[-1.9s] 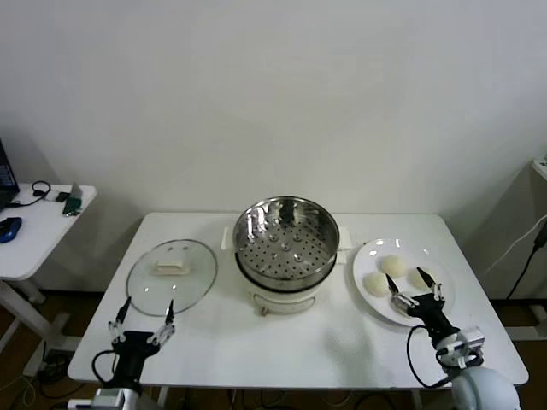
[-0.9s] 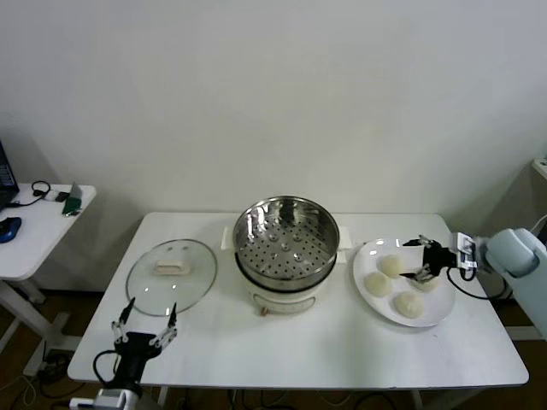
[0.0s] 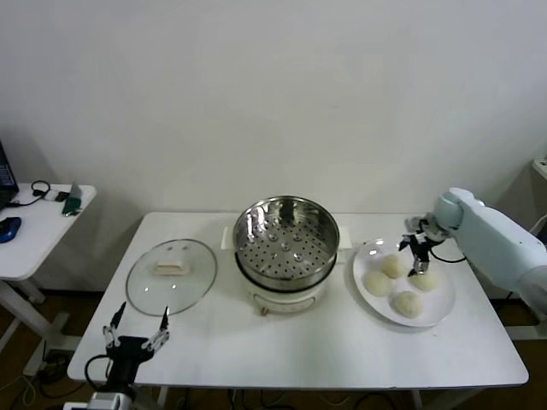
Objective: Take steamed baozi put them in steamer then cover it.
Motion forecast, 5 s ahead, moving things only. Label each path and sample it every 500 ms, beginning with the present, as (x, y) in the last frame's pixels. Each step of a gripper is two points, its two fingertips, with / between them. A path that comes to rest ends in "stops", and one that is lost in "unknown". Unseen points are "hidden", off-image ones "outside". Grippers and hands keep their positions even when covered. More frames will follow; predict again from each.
white baozi: (393, 266) (393, 265) (392, 265) (392, 256) (378, 225) (339, 196) (299, 205) (288, 223) stops
robot's left gripper: (124, 304)/(165, 308) (125, 306)/(165, 310) (122, 307)/(163, 311) (121, 309)/(161, 313) (126, 310)/(166, 314) (127, 313)/(167, 318) (125, 312)/(165, 316) (126, 309)/(166, 313) (124, 314)/(164, 318) stops
robot's right gripper: (396, 252)/(404, 277) (389, 251)/(397, 276) (388, 255)/(395, 275) (390, 248)/(397, 267) (367, 201)/(378, 221) (317, 186)/(336, 201) (280, 207)/(303, 213) (274, 224)/(297, 227) (273, 222)/(301, 225) (294, 204)/(324, 212) (352, 215)/(373, 239)

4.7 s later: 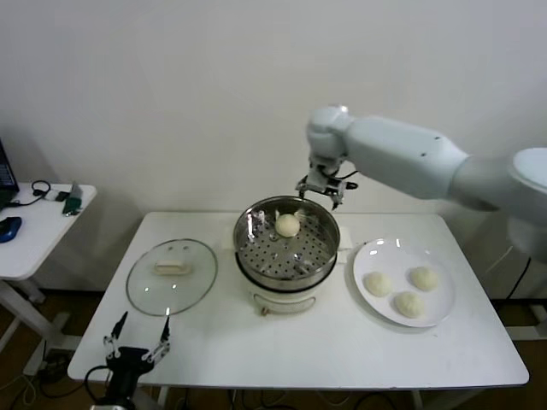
white baozi: (378, 284) (378, 284) (378, 284) (378, 283) (376, 282) (375, 281) (358, 255) (337, 221) (310, 210) (272, 230) (263, 242)
robot's left gripper: (126, 314)/(166, 318) (127, 316)/(167, 321) (126, 318)/(166, 324) (125, 321)/(165, 327) (125, 322)/(165, 328) (124, 323)/(164, 328) (126, 320)/(167, 325) (137, 316)/(178, 322) (142, 310)/(183, 316) (137, 309)/(179, 314) (137, 308)/(179, 313)
robot's right gripper: (317, 200)/(346, 215) (366, 231)/(383, 257) (381, 259)/(393, 286) (379, 269)/(388, 295) (373, 270)/(382, 296) (373, 272)/(380, 293) (374, 244)/(379, 265) (347, 199)/(350, 220) (293, 201)/(296, 223) (264, 225)/(268, 247) (261, 236)/(265, 258)

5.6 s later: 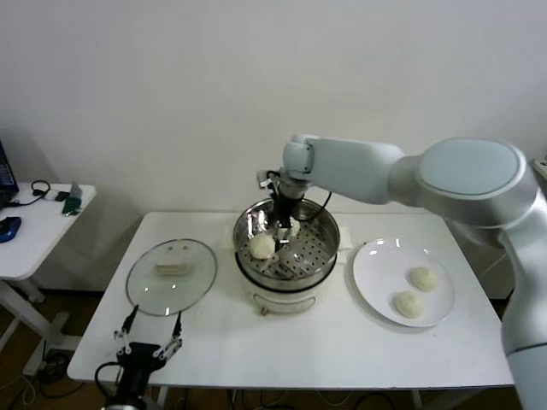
white baozi: (409, 304) (409, 304) (409, 304) (409, 304) (409, 304) (409, 302) (400, 263) (362, 236) (323, 234) (291, 261) (289, 266)
robot's left gripper: (137, 307)/(178, 313) (135, 307)/(176, 312) (132, 308)/(173, 312) (132, 311)/(173, 315) (133, 313)/(174, 317) (133, 312)/(174, 317) (133, 311)/(174, 316) (135, 311)/(176, 316) (129, 314)/(170, 319) stops
robot's right gripper: (274, 222)/(280, 247) (338, 216)/(348, 243) (393, 256)/(404, 285) (405, 286)/(417, 315) (402, 291)/(414, 319) (402, 291)/(413, 315) (388, 249)/(405, 271) (347, 216)/(374, 231) (295, 235)/(324, 239) (275, 267)/(303, 265) (271, 273)/(304, 270)

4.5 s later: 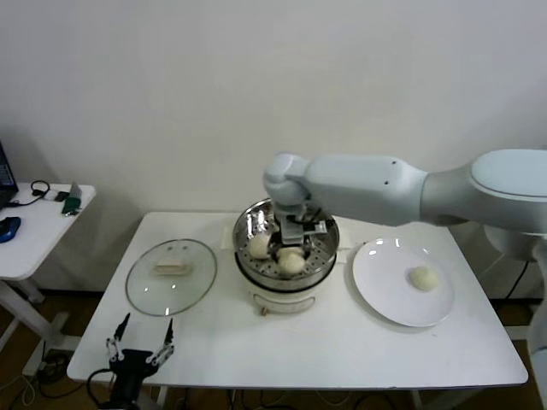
white baozi: (423, 278) (423, 278) (423, 278) (423, 278) (423, 278) (423, 278) (423, 278) (422, 278) (420, 274) (404, 262) (367, 248)
robot's left gripper: (129, 315)/(170, 320) (130, 314)/(170, 319) (130, 314)/(171, 319) (138, 308)/(178, 315) (138, 309)/(178, 317) (141, 314)/(181, 322) (139, 318)/(179, 325) (139, 318)/(179, 325) (139, 317)/(179, 324) (146, 315)/(186, 322) (156, 310)/(196, 319)
robot's right gripper: (275, 267)/(303, 265) (271, 273)/(304, 270) (281, 238)/(314, 242) (345, 212)/(368, 236) (396, 233)/(408, 261) (417, 253)/(426, 280) (420, 261)/(427, 288) (420, 264)/(427, 290) (419, 267)/(424, 288) (404, 240)/(407, 262) (357, 190)/(359, 212)

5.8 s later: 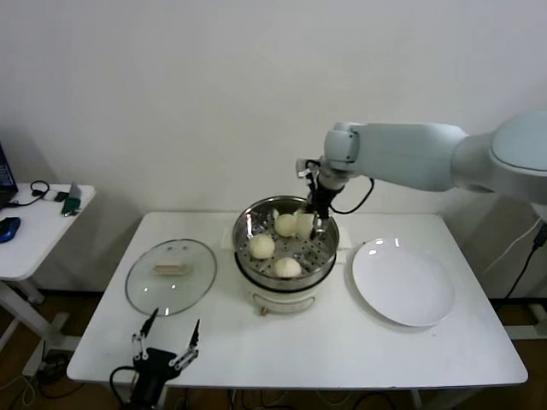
white baozi: (307, 226) (307, 233) (308, 240) stops
robot's left gripper: (157, 311)/(196, 321) (154, 311)/(193, 321) (155, 310)/(194, 320) (151, 306)/(191, 316) (148, 295)/(189, 304) (143, 282)/(184, 291) (133, 268)/(173, 280) (152, 264)/(173, 285) (166, 262)/(173, 283) (166, 253)/(170, 273) (166, 242)/(168, 262)
robot's right gripper: (306, 218)/(310, 241) (306, 235)/(310, 256) (307, 230)/(311, 256) (309, 211)/(312, 237) (315, 185)/(308, 214) (344, 184)/(324, 207) (376, 202)/(349, 217) (415, 235)/(385, 242) (425, 259)/(394, 264) (426, 272)/(395, 277) (426, 277)/(395, 281)

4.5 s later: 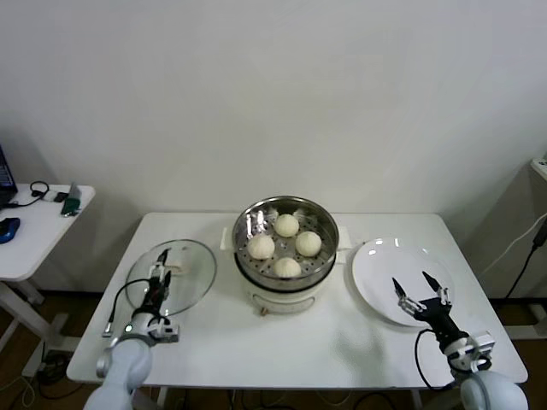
glass lid with white handle: (172, 277) (172, 277) (171, 275) (171, 274) (166, 271) (166, 263) (179, 251) (191, 239) (239, 233) (276, 234) (285, 236)
robot's left gripper: (166, 253)/(170, 273) (166, 242)/(168, 262) (167, 238)/(170, 257) (168, 242)/(171, 256) (168, 248)/(169, 250) (152, 238)/(152, 240) (126, 220)/(127, 222) (175, 207)/(176, 209) (236, 200)/(236, 203) (277, 199)/(277, 201) (287, 203)/(287, 205)
robot's right gripper: (426, 272)/(395, 277) (426, 277)/(395, 281) (424, 279)/(393, 284) (423, 282)/(393, 286) (427, 284)/(396, 288) (435, 282)/(403, 287) (435, 278)/(405, 283) (432, 275)/(402, 280) (439, 275)/(409, 280) (446, 276)/(415, 281) (446, 278)/(415, 282)

